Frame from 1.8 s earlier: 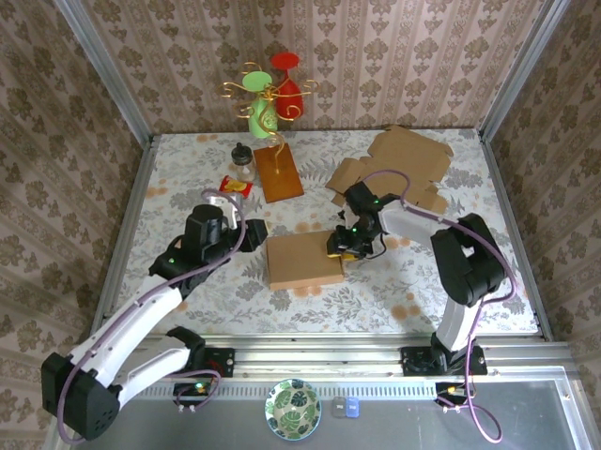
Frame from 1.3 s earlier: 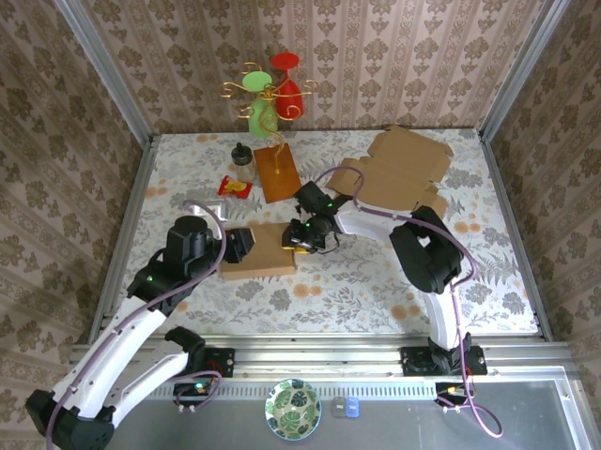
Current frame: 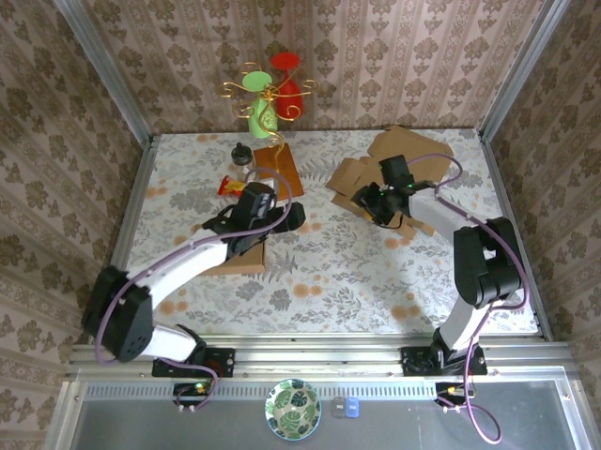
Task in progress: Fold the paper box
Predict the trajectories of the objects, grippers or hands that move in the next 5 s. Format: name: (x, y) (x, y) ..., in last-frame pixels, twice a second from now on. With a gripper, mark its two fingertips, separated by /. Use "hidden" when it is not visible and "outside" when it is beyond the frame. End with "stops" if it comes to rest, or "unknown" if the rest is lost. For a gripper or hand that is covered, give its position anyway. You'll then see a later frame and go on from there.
foldable brown cardboard box with flaps: (393, 181) (392, 182) (383, 198) (380, 213) (380, 212) (380, 206) (382, 190) (383, 181) (382, 179) (380, 175) (381, 171)
robot's left gripper: (274, 216)/(299, 212) (294, 212)/(312, 204) (292, 222)/(308, 212) (299, 234)/(311, 221) (317, 234)/(326, 221) (325, 228)/(325, 227) (330, 203)/(331, 202) (337, 195)/(337, 194) (337, 195)/(337, 194) (338, 195)/(338, 195) (337, 196)/(338, 184)
robot's right gripper: (353, 203)/(364, 213) (365, 198)/(371, 210) (356, 225)/(364, 236) (358, 232)/(367, 244) (373, 213)/(380, 226) (380, 221)/(386, 235) (384, 236)/(386, 254) (379, 217)/(378, 235) (384, 205)/(383, 212) (388, 202)/(387, 206) (390, 182)/(390, 183)

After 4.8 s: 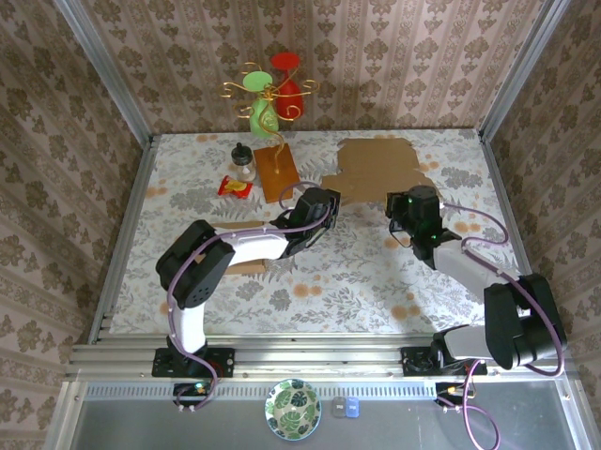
foldable brown cardboard box with flaps: (378, 172) (384, 168) (394, 180) (375, 217) (368, 224) (369, 225) (369, 226) (370, 226) (374, 227) stops
robot's left gripper: (338, 195)/(338, 194) (313, 191)/(318, 177) (272, 189)/(282, 178) (276, 203)/(286, 196) (278, 213)/(285, 209) (288, 215)/(294, 214) (301, 216)/(308, 217) (308, 216)/(313, 218) (313, 218)/(319, 224) (324, 223)/(328, 229) (323, 222)/(329, 229)
robot's right gripper: (388, 196)/(388, 196) (393, 157)/(393, 158) (415, 131)/(415, 132) (371, 174)/(371, 174) (359, 178)/(359, 179) (356, 182)/(356, 183) stops

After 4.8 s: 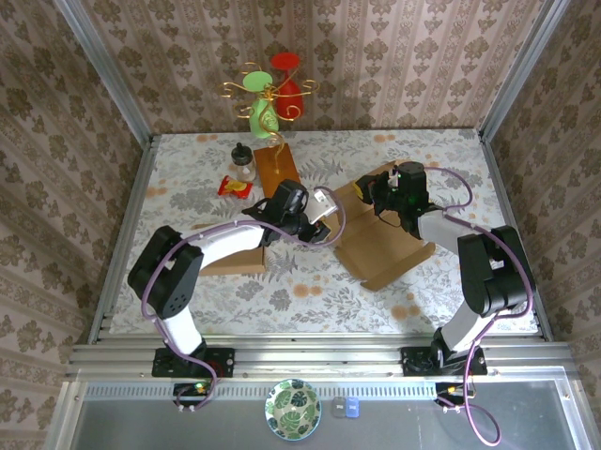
foldable brown cardboard box with flaps: (376, 228) (376, 233) (376, 233) (374, 231) (374, 230) (374, 229) (373, 228) (372, 228) (365, 227) (354, 221) (350, 204)
robot's left gripper: (324, 222)/(329, 229) (325, 221)/(331, 229) (328, 218)/(335, 224) (329, 215)/(337, 220) (329, 214)/(337, 218) (330, 213)/(338, 216) (332, 210)/(336, 212) (331, 209)/(333, 209) (323, 208)/(325, 209) (308, 201)/(309, 202) (305, 195)/(306, 195)
robot's right gripper: (353, 183)/(353, 183) (355, 189)/(355, 189) (360, 191)/(360, 191) (362, 190)/(362, 190) (362, 189)/(362, 189) (363, 190)/(363, 190) (365, 188)/(365, 188) (365, 187)/(365, 188) (371, 176)/(376, 196) (412, 177)/(420, 198) (409, 147)/(419, 158)

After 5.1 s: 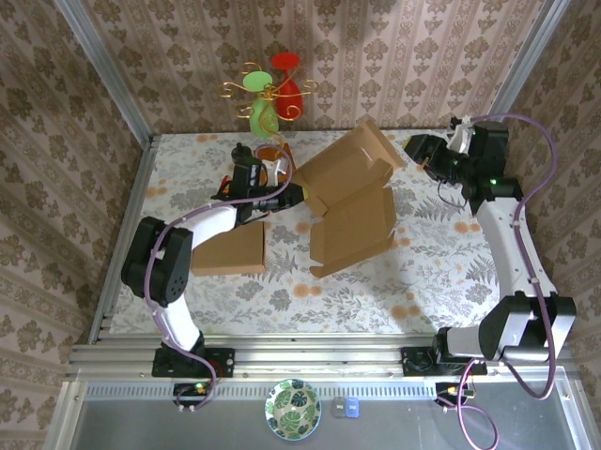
foldable brown cardboard box with flaps: (349, 199) (346, 192) (345, 193) (343, 195) (342, 200) (342, 206) (345, 206) (348, 205) (353, 207) (355, 211) (357, 215)
robot's left gripper: (306, 195)/(307, 195) (310, 197)/(310, 196) (311, 198)/(311, 198) (311, 198)/(311, 198) (310, 201)/(311, 200) (311, 203)/(312, 203) (311, 204)/(312, 203) (311, 204)/(311, 204) (314, 209)/(315, 209) stops
robot's right gripper: (405, 144)/(414, 154) (393, 130)/(399, 135) (380, 127)/(385, 132) (371, 138)/(376, 142) (361, 149)/(368, 151) (357, 166)/(367, 165) (357, 171)/(372, 167) (362, 169)/(372, 165) (376, 168)/(378, 167) (377, 170)/(379, 169) (385, 168)/(387, 167)

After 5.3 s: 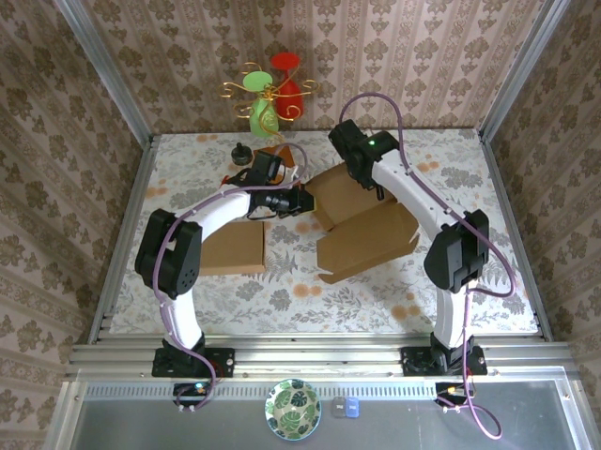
foldable brown cardboard box with flaps: (359, 217) (360, 219) (354, 230) (347, 237) (347, 238) (347, 240) (347, 243) (346, 244) (350, 239) (358, 233) (363, 229)
robot's left gripper: (316, 208)/(316, 208) (317, 205)/(317, 205) (313, 214)/(314, 214) (312, 222)/(316, 221) (314, 223)/(319, 222) (310, 226)/(315, 224) (310, 225)/(314, 224) (302, 224)/(318, 220) (300, 214)/(316, 210) (283, 216)/(296, 213) (306, 246)/(314, 243)
robot's right gripper: (384, 172)/(390, 169) (388, 169)/(389, 168) (384, 188)/(385, 187) (380, 198)/(382, 198) (380, 198)/(381, 198) (378, 199)/(379, 199) (377, 201)/(379, 201) (375, 207)/(377, 207) (384, 213)/(385, 213) (405, 243)/(406, 244) (394, 258)/(395, 259)

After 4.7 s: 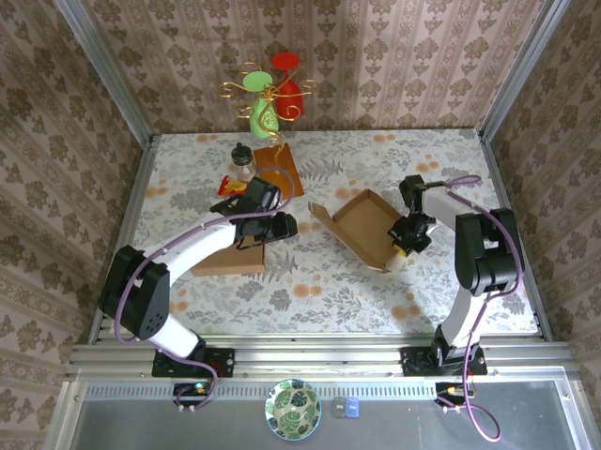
robot's left gripper: (283, 232)/(294, 230) (316, 249)/(323, 246) (327, 236)/(334, 233) (330, 231)/(337, 228) (331, 231)/(339, 228) (326, 227)/(334, 223) (329, 214)/(336, 210) (331, 207)/(338, 203) (338, 202)/(345, 199) stops
robot's right gripper: (400, 252)/(401, 252) (391, 258)/(393, 260) (386, 239)/(397, 254) (397, 201)/(415, 209) (391, 216)/(404, 219) (395, 230)/(401, 233) (391, 241)/(396, 246) (374, 253)/(378, 261) (356, 240)/(365, 258) (393, 201)/(409, 205) (383, 219)/(397, 217)

